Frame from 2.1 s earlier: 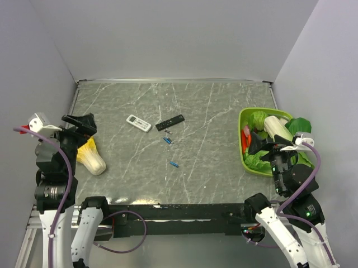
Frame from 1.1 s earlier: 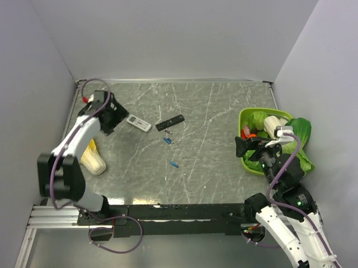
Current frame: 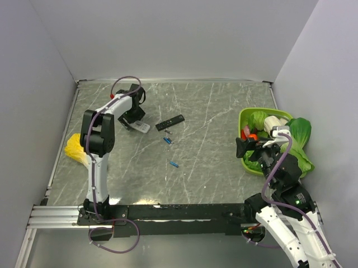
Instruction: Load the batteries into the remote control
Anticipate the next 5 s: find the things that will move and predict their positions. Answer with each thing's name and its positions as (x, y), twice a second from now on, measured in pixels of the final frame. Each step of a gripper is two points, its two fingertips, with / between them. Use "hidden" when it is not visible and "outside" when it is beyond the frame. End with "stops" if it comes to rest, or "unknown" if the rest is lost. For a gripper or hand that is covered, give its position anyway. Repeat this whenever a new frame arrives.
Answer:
white remote control: (138, 125) (139, 127) (146, 123) (156, 129) (159, 133) (159, 135) (170, 136) (174, 137) (176, 132) (177, 133) (174, 139)
robot's left gripper: (128, 130)/(138, 121) (129, 127)/(137, 121) (143, 119)/(149, 116) (157, 120)/(159, 123) (161, 125)/(162, 130) (160, 127)/(160, 133) (147, 120)/(155, 127) (158, 126)/(167, 128) (173, 135)/(183, 136) (182, 135)/(185, 136) (174, 149)/(176, 151)
robot's right gripper: (237, 137)/(258, 136) (224, 142)/(243, 138) (198, 153)/(210, 146) (173, 157)/(175, 149) (161, 155)/(162, 146) (159, 155)/(159, 150) (171, 152)/(176, 145) (175, 153)/(182, 146) (174, 151)/(182, 146) (176, 151)/(187, 144) (188, 157)/(195, 136)

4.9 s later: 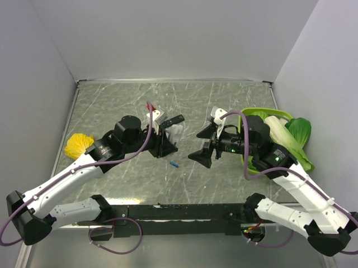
white remote control: (173, 137) (178, 152) (176, 149) (176, 143) (174, 134) (172, 129) (167, 130) (161, 123) (169, 136) (173, 146) (176, 148)
white battery cover: hidden hidden hidden hidden hidden hidden hidden (171, 126) (176, 143) (179, 154) (181, 157)
robot's left gripper: (175, 146)/(177, 149) (175, 162)/(176, 165) (174, 163)/(175, 167) (151, 133)/(164, 148) (150, 126)/(157, 129) (161, 125)/(164, 128) (162, 125)/(162, 127) (154, 119)/(157, 120) (164, 130)/(167, 132) (170, 140)/(171, 143) (173, 144)/(175, 148)
robot's right gripper: (188, 155)/(196, 136) (183, 160)/(183, 139) (176, 159)/(176, 156) (179, 145)/(181, 142) (176, 134)/(178, 132) (176, 130)/(177, 129) (172, 134)/(172, 132) (173, 150)/(179, 137) (181, 157)/(185, 139) (179, 155)/(180, 138) (174, 154)/(173, 148)

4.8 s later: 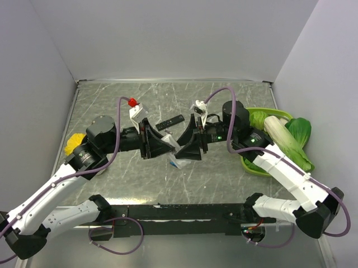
white remote control: (176, 151) (176, 142) (177, 129) (175, 124) (171, 125) (168, 127) (163, 129) (163, 134) stops
white battery cover: (181, 160) (180, 150) (180, 139) (177, 134) hidden hidden hidden hidden hidden hidden hidden
robot's left gripper: (173, 144)/(174, 147) (170, 137)/(174, 149) (165, 135)/(172, 148) (176, 133)/(181, 142) (179, 133)/(181, 137) (180, 136)/(181, 138) (169, 139)/(171, 140) (167, 145)/(170, 146) (168, 150)/(170, 152) stops
robot's right gripper: (175, 155)/(175, 144) (174, 148)/(174, 145) (176, 130)/(176, 127) (174, 125)/(174, 123) (171, 128)/(170, 125) (170, 129)/(170, 126) (176, 138)/(179, 122) (169, 144)/(173, 120) (167, 146)/(171, 123) (165, 146)/(167, 127) (163, 146)/(165, 127)

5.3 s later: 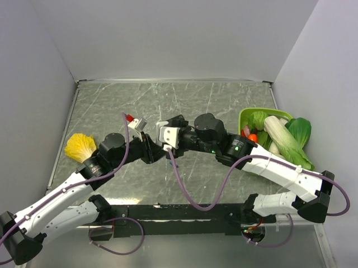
white remote control: (162, 137) (161, 138) (161, 138) (159, 141) (156, 137) (157, 135) (159, 136) (159, 137) (159, 138) (157, 140) (155, 144)
robot's left gripper: (166, 149)/(169, 150) (165, 150)/(168, 152) (164, 151)/(167, 152) (161, 155)/(163, 156) (160, 148)/(162, 149) (161, 146)/(164, 147) (164, 149)/(166, 150) (164, 149)/(166, 151) (164, 150)/(166, 151) (160, 152)/(163, 153) (159, 154)/(162, 156)
robot's right gripper: (162, 145)/(164, 126) (161, 144)/(163, 127) (160, 145)/(162, 129) (159, 139)/(159, 135) (160, 152)/(160, 152) (163, 154)/(164, 141) (158, 143)/(161, 125) (158, 142)/(160, 126) (158, 143)/(160, 127) (155, 143)/(156, 132) (157, 142)/(157, 138)

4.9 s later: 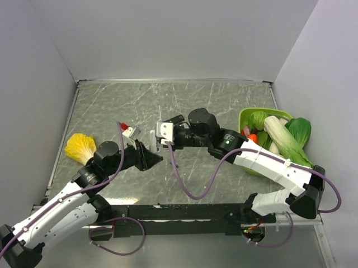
white remote control: (156, 145) (153, 142) (160, 136) (152, 139) (141, 146) (144, 148) stops
robot's left gripper: (159, 154)/(162, 156) (155, 151)/(158, 152) (165, 146)/(167, 148) (155, 149)/(158, 149) (148, 158)/(150, 158) (153, 157)/(154, 158) stops
robot's right gripper: (157, 142)/(157, 138) (157, 146)/(157, 144) (166, 157)/(166, 155) (182, 145)/(193, 131) (177, 151)/(189, 142) (168, 159)/(178, 150) (170, 166)/(174, 161) (169, 165)/(173, 161) (172, 166)/(175, 162) (175, 169)/(178, 165) (178, 168)/(178, 168)

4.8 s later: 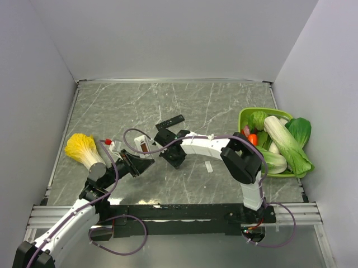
white remote control: (144, 149) (145, 147) (148, 144) (151, 145) (155, 145) (157, 145) (158, 145) (158, 145) (158, 145) (158, 144) (157, 142)
blue battery: hidden (174, 151) (166, 136) (157, 140) (156, 146) (157, 144) (157, 141) (156, 140) hidden hidden (154, 139)
robot's left gripper: (152, 159)/(153, 160) (153, 157)/(155, 158) (156, 153)/(157, 154) (158, 153)/(159, 153) (164, 152)/(165, 152) (166, 152)/(167, 152) (167, 152)/(168, 152) (168, 152)/(168, 152) (168, 152)/(168, 152) stops
robot's right gripper: (177, 167)/(177, 167) (179, 159)/(179, 159) (169, 143)/(169, 143) (156, 142)/(156, 142) (160, 152)/(160, 152) (160, 151)/(160, 151) (160, 148)/(160, 148) (159, 146)/(160, 146) (156, 146)/(161, 144) (153, 143)/(162, 141) (155, 143)/(166, 130)

